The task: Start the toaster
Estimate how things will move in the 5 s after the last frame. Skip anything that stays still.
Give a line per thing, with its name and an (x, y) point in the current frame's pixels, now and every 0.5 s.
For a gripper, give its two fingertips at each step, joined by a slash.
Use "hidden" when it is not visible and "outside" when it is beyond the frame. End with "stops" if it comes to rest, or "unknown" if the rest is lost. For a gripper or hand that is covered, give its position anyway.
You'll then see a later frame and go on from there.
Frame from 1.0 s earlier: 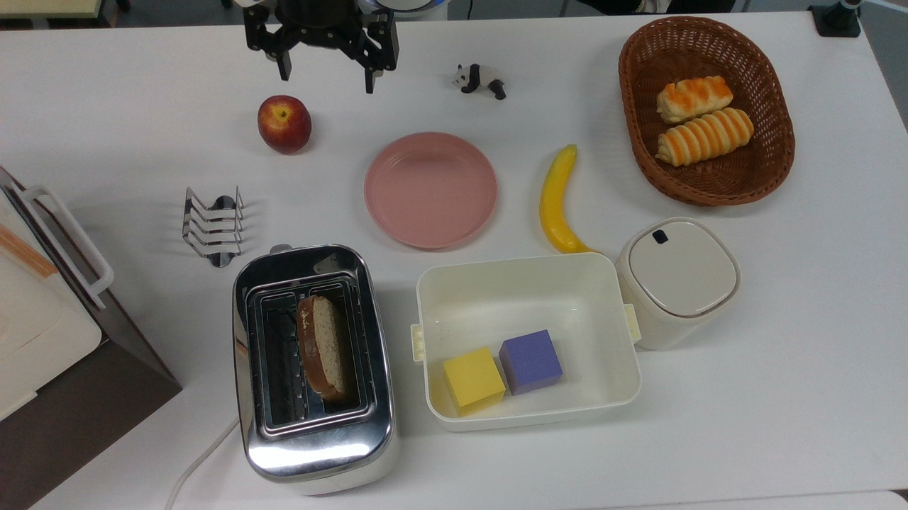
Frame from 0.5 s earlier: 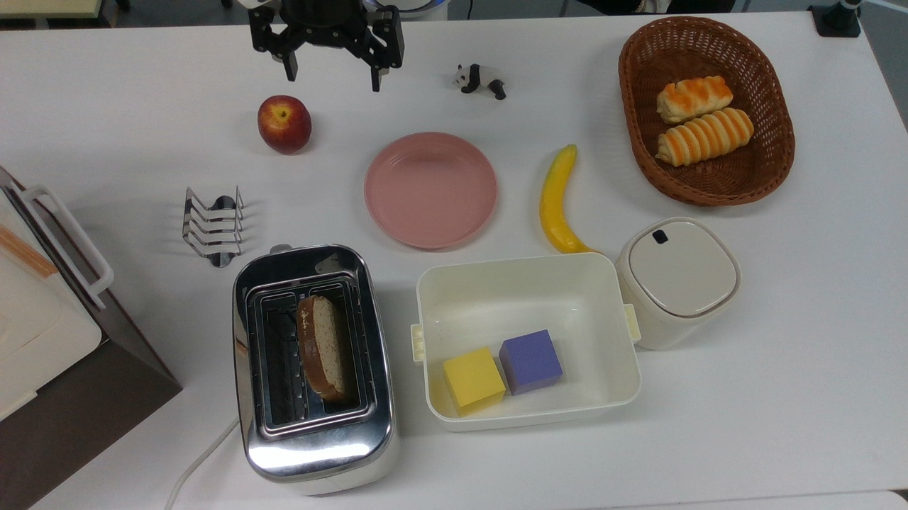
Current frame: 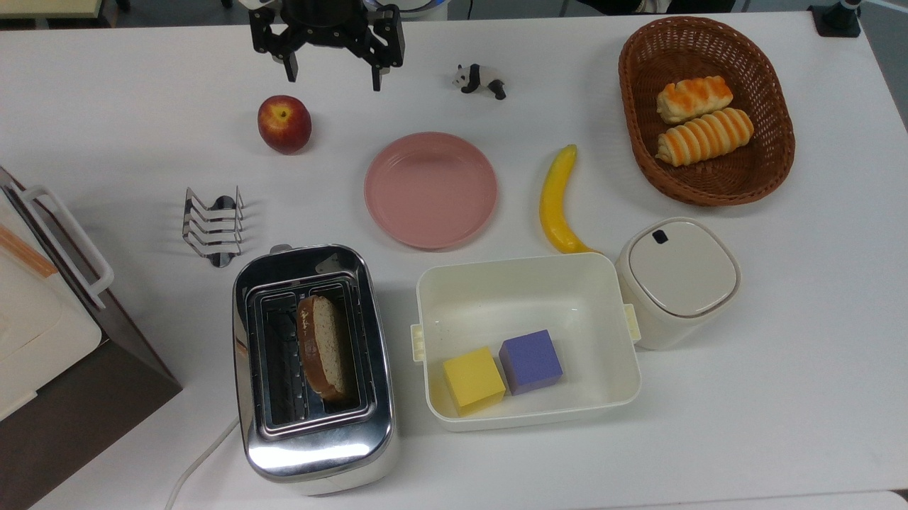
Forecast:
gripper: (297, 77)/(374, 85) (298, 78)/(374, 86) (303, 82)/(370, 88) (341, 92)/(343, 92) (315, 130)/(316, 130) (285, 216)/(285, 217) (272, 240)/(273, 240) (291, 258)/(292, 258) (298, 268)/(298, 268) (296, 276)/(297, 276) (283, 256)/(284, 256)

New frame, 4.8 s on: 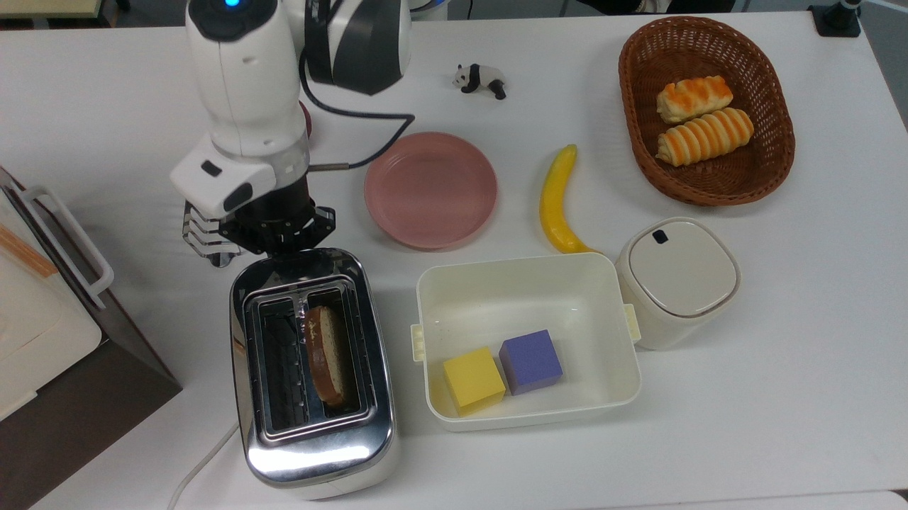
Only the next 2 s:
gripper: (288, 269)/(288, 269) (280, 224)/(281, 223) (260, 118)/(309, 123) (257, 73)/(331, 89) (260, 76)/(335, 90)

